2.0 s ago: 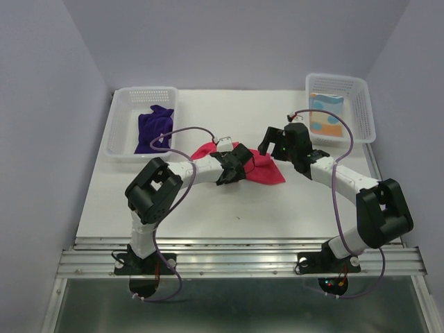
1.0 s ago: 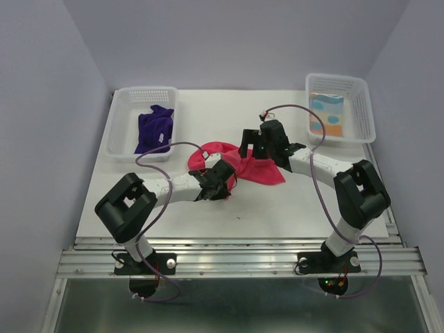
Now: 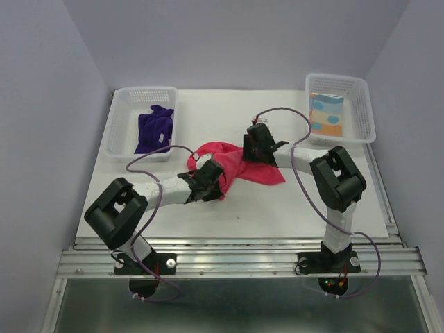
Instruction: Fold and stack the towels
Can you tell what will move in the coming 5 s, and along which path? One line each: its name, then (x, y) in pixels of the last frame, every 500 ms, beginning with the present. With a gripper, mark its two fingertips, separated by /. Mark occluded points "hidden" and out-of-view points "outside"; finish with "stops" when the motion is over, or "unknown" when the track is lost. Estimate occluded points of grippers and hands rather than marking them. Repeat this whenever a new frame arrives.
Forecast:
pink towel: (234, 166) (234, 166) (237, 165) (241, 156) (244, 140) (245, 130) (245, 142) (252, 145) (253, 161) (251, 162) (242, 149)
robot's left gripper: (219, 195)/(219, 195) (219, 195)/(219, 195) (216, 193)/(216, 193) (214, 147)/(214, 147) (204, 127)/(204, 127) (189, 88)/(189, 88) (199, 87)/(199, 87) (179, 113)/(179, 113) (193, 116)/(193, 116) (206, 90)/(206, 90) (208, 87)/(208, 87)
robot's right gripper: (245, 155)/(255, 155) (248, 153)/(251, 153) (249, 153)/(249, 153) (267, 115)/(267, 115) (283, 112)/(283, 112) (334, 67)/(334, 67) (320, 69)/(320, 69) (359, 83)/(359, 83) (353, 81)/(353, 81) (291, 73)/(291, 73) (282, 79)/(282, 79)

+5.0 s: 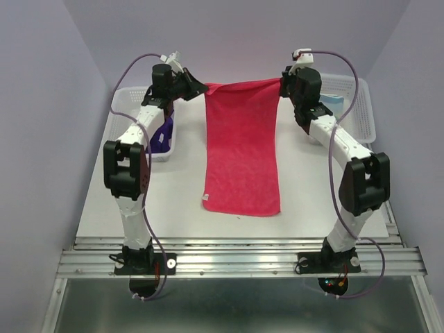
pink towel: (242, 148) (241, 151) (241, 159) (241, 169) (241, 176) (241, 178) stops
robot's left gripper: (207, 88)/(207, 88) (209, 87)/(209, 87) (207, 111)/(207, 111) (205, 134)/(205, 134) (205, 155)/(205, 155) (204, 166)/(204, 166) (206, 179)/(206, 179) (209, 169)/(209, 169) (207, 188)/(207, 188) (205, 196)/(205, 196) (199, 206)/(204, 204)
robot's right gripper: (283, 77)/(283, 77) (279, 84)/(279, 84) (275, 98)/(275, 98) (276, 125)/(276, 125) (276, 144)/(276, 144) (274, 165)/(274, 165) (282, 174)/(282, 174) (288, 160)/(288, 160) (283, 180)/(283, 180) (278, 197)/(278, 197) (276, 203)/(279, 204)

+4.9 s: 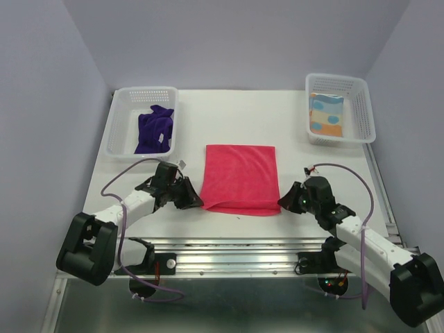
robot's left gripper: (201, 204)/(203, 203) (190, 211)/(207, 204) (198, 165)/(214, 159) (202, 151)/(213, 148) (205, 148)/(210, 146) (211, 148)/(211, 148) (210, 145)/(210, 145) (210, 137)/(210, 137) (205, 152)/(205, 152) (203, 175)/(203, 175) (202, 187)/(202, 187)
robot's right gripper: (276, 202)/(278, 202) (271, 204)/(286, 208) (270, 173)/(288, 177) (272, 151)/(282, 153) (269, 150)/(278, 152) (270, 149)/(275, 150) (276, 146)/(276, 146) (275, 139)/(275, 139) (278, 151)/(278, 151) (280, 174)/(280, 174) (281, 191)/(281, 191)

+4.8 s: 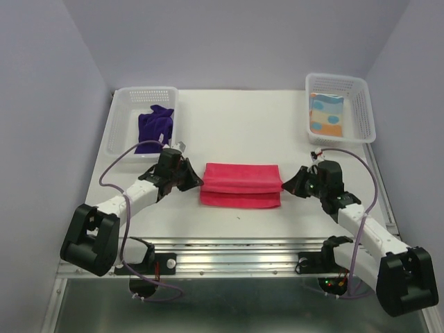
pink towel: (241, 186) (241, 187) (241, 187) (241, 187) (241, 187) (241, 187) (248, 182) (268, 177) (296, 171) (321, 164) (331, 148)
robot's left gripper: (202, 182)/(202, 182) (201, 191)/(201, 191) (190, 195)/(207, 187) (184, 189)/(202, 181) (183, 189)/(202, 181) (182, 188)/(201, 180) (177, 186)/(196, 178) (172, 182)/(191, 172) (163, 172)/(184, 162) (156, 168)/(177, 157) (153, 165)/(173, 152)
robot's right gripper: (281, 186)/(281, 186) (278, 201)/(278, 201) (275, 203)/(286, 206) (269, 187)/(281, 190) (270, 186)/(281, 188) (273, 186)/(273, 186) (278, 171)/(278, 171) (301, 157)/(301, 157) (316, 146)/(316, 146) (346, 141)/(347, 141) (343, 116)/(343, 116)

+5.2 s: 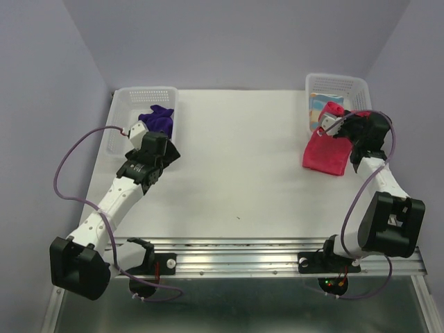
pink towel: (332, 140) (333, 131) (333, 126) (332, 121) (331, 116) (331, 112) (331, 108) (330, 107) (328, 110) stops
robot's left gripper: (151, 164)/(172, 151) (149, 163)/(169, 150) (144, 163)/(164, 150) (142, 161)/(162, 148) (141, 161)/(161, 148) (138, 157)/(158, 143) (139, 158)/(159, 145) (140, 159)/(160, 146) (143, 157)/(162, 144) (137, 139)/(157, 124) (132, 132)/(151, 119)
robot's right gripper: (343, 111)/(344, 111) (345, 101)/(345, 100) (344, 96)/(344, 96) (339, 92)/(339, 92) (335, 93)/(335, 93) (335, 90)/(335, 90) (335, 86)/(335, 86) (335, 84)/(335, 83) (327, 91)/(344, 77) (313, 92)/(335, 77) (288, 95)/(304, 94)

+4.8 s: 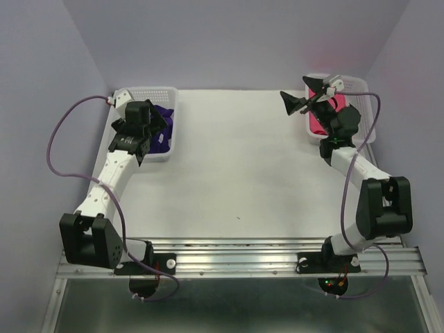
purple towel: (155, 131) (155, 131) (155, 131) (144, 104) (213, 111) (232, 160) (232, 160) (232, 160) (230, 159) stops
robot's left gripper: (137, 133)/(158, 120) (128, 133)/(147, 122) (149, 132)/(149, 132) (135, 95)/(136, 95) (195, 83)/(205, 82) (176, 152)/(197, 145) (191, 200)/(209, 195) (201, 190)/(205, 189) (198, 179)/(198, 179) (193, 174)/(193, 174) (195, 176)/(195, 176)
robot's right gripper: (282, 90)/(303, 76) (289, 124)/(304, 134) (291, 137)/(307, 148) (294, 132)/(311, 143) (300, 139)/(318, 150) (290, 158)/(310, 168) (249, 171)/(270, 174) (244, 168)/(265, 171) (246, 162)/(265, 165) (246, 156)/(266, 159) (240, 165)/(258, 167)

